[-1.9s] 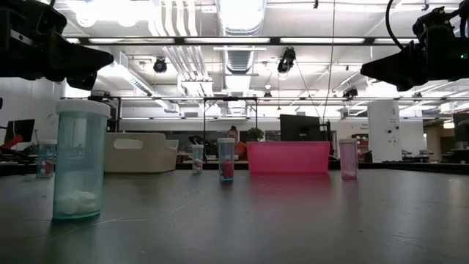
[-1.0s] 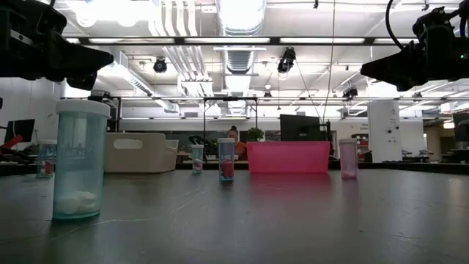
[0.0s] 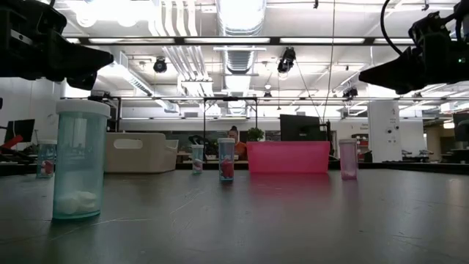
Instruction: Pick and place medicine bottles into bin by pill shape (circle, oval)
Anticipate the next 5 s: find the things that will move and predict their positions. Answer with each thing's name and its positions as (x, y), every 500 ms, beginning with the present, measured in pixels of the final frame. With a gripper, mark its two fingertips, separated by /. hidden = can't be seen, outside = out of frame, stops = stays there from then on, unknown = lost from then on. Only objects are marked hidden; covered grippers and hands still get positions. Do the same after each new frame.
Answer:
left gripper: (112, 56)/(113, 60) (109, 37)/(111, 41) (105, 17)/(110, 23) outside outside outside (229, 1)/(231, 10) (231, 58)/(233, 60) (231, 114)/(233, 113) (230, 141)/(232, 140) (228, 140)/(230, 139)
right gripper: (361, 73)/(359, 78) (361, 66)/(359, 74) (361, 59)/(358, 70) (361, 56)/(358, 67) (363, 41)/(361, 52) (368, 20)/(366, 31) (371, 10)/(369, 20) stops

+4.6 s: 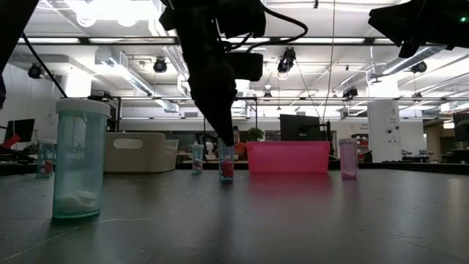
blue bottle with red pills: (226, 159) (225, 151) (223, 144) (202, 99) (166, 111) (150, 129) (138, 147) hidden hidden hidden hidden
left gripper: (230, 145)/(232, 144) (228, 138)/(230, 137) (225, 131)/(228, 130) (203, 90)/(206, 89) (168, 105)/(171, 103) (150, 123)/(155, 122) (136, 142)/(143, 141) (134, 147)/(141, 146) (132, 153)/(140, 152) (130, 153)/(140, 152) (131, 138)/(143, 138)

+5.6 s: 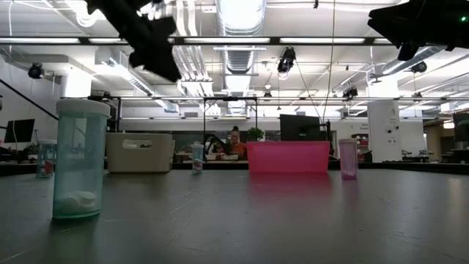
left gripper: (174, 81)/(180, 78) (186, 58)/(188, 60) (198, 34)/(196, 43) (197, 35)/(195, 43) (197, 36)/(195, 43) (195, 34)/(194, 41) (191, 29)/(190, 37) stops
right gripper: (369, 12)/(368, 23) (358, 6)/(356, 16) (347, 0)/(344, 10) (314, 18)/(315, 28) (280, 37)/(287, 47) (266, 55)/(277, 64) (314, 72)/(328, 76) (327, 98)/(350, 102) (332, 133)/(358, 135) (336, 151)/(358, 152) (337, 151)/(353, 151)

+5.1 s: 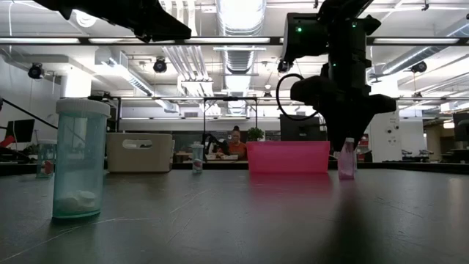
pink pill bottle: (346, 159) (330, 137) (293, 93) (268, 98) (261, 121) (265, 138) hidden hidden hidden hidden hidden
right gripper: (337, 151)/(353, 150) (322, 130)/(338, 130) (286, 86)/(300, 88) (263, 92)/(275, 94) (256, 115)/(266, 116) (260, 132)/(269, 131) (259, 142)/(269, 141) (258, 151)/(268, 151) (258, 153)/(267, 153) (259, 153)/(268, 153) (258, 150)/(269, 149)

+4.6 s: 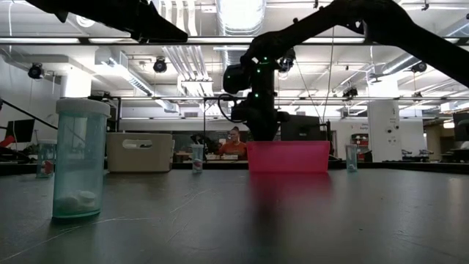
left gripper: (187, 34)/(185, 41) (187, 34)/(185, 41) (187, 34)/(185, 41) (190, 37)/(188, 45) (196, 42)/(193, 51) (202, 47)/(198, 57) (212, 70)/(206, 77) (214, 95)/(208, 99) (205, 119)/(203, 119) (203, 128)/(202, 128) (200, 144)/(200, 143)
right gripper: (259, 152)/(268, 152) (257, 149)/(269, 148) (256, 123)/(266, 123) (265, 99)/(272, 101) (282, 77)/(284, 82) (299, 54)/(296, 63) (313, 41)/(308, 51) (320, 36)/(314, 46) (319, 38)/(313, 47) (317, 38)/(312, 47) (316, 42)/(313, 49)

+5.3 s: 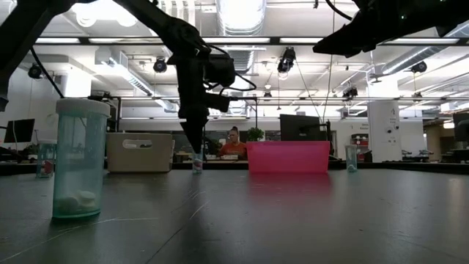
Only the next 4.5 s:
teal bottle with red and white pills: (197, 159) (197, 159) (199, 158) (190, 133) (182, 109) (166, 122) (163, 133) hidden hidden hidden
left gripper: (198, 153)/(199, 152) (198, 153)/(199, 152) (199, 152)/(200, 150) (190, 128)/(192, 126) (182, 104)/(184, 103) (166, 116)/(169, 116) (163, 130)/(166, 130) (160, 142)/(163, 141) (158, 144)/(162, 143) (158, 147)/(164, 146)

